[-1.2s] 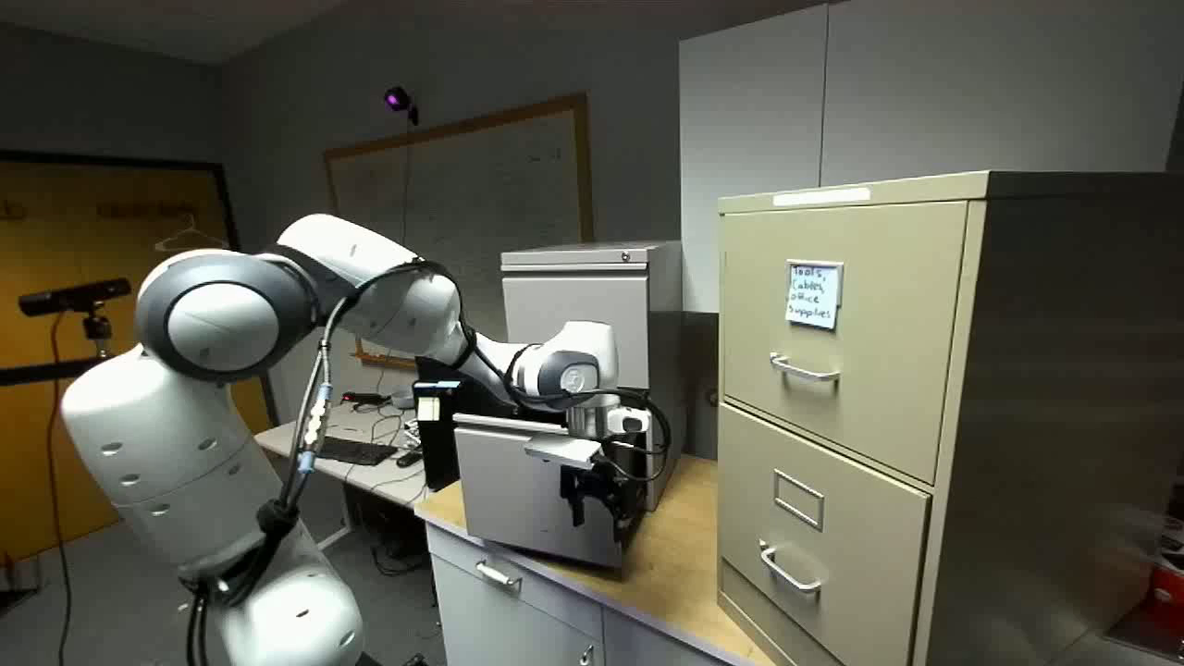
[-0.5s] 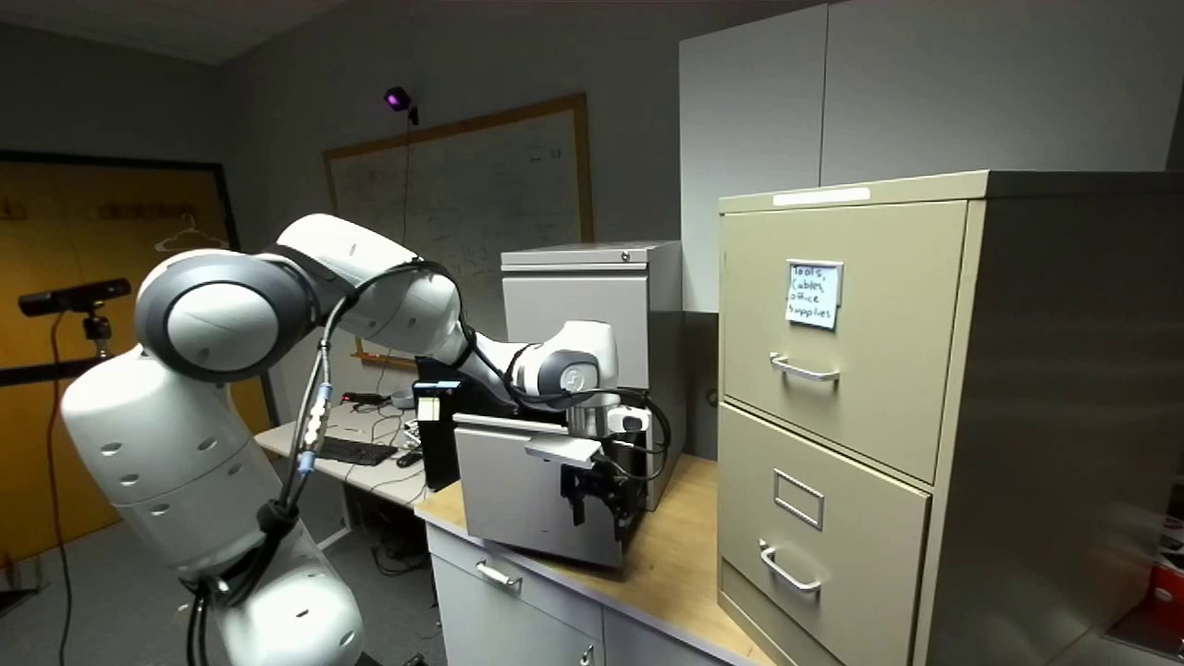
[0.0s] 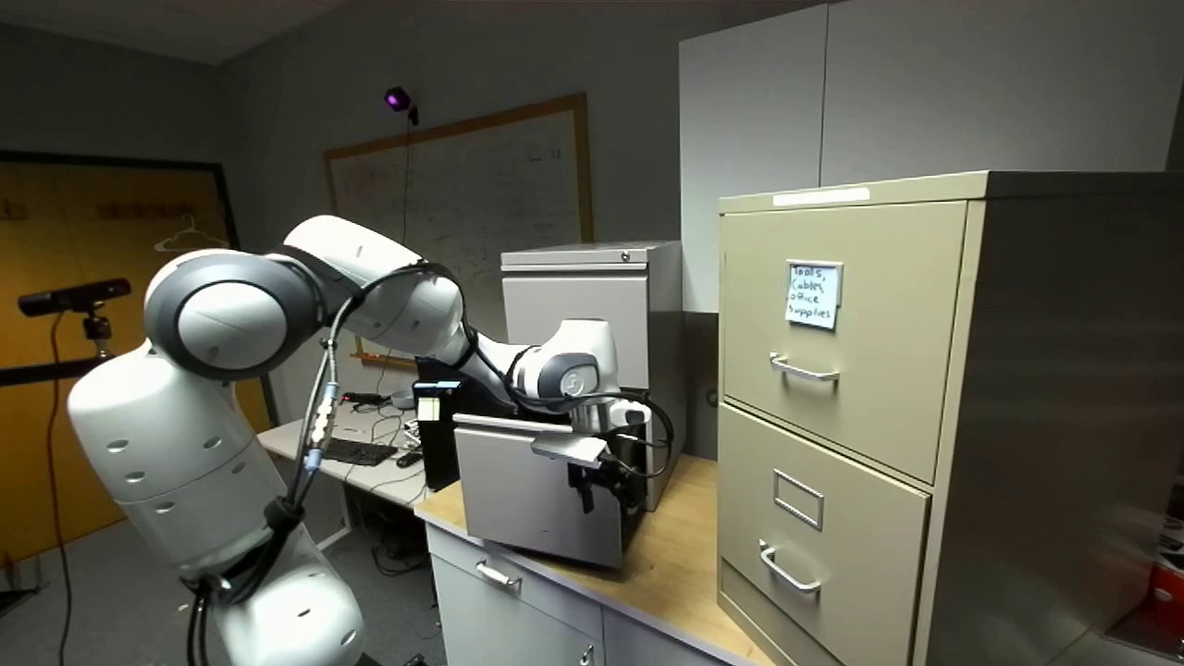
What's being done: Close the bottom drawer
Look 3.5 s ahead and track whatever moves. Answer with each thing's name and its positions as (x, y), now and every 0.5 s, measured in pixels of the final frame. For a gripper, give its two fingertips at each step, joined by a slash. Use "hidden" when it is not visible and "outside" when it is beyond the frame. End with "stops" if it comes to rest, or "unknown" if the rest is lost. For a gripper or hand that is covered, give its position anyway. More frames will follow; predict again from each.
gray file cabinet drawer: (546, 487) (546, 487) (547, 486) (551, 483) (558, 473) (571, 457) (579, 449) (585, 445)
gripper: (630, 525)/(591, 513) (628, 499)/(610, 493) (600, 466)/(600, 466) (593, 454)/(593, 454) (601, 446)/(601, 446) (625, 420)/(625, 420) (641, 408)/(640, 408) (655, 402)/(655, 402)

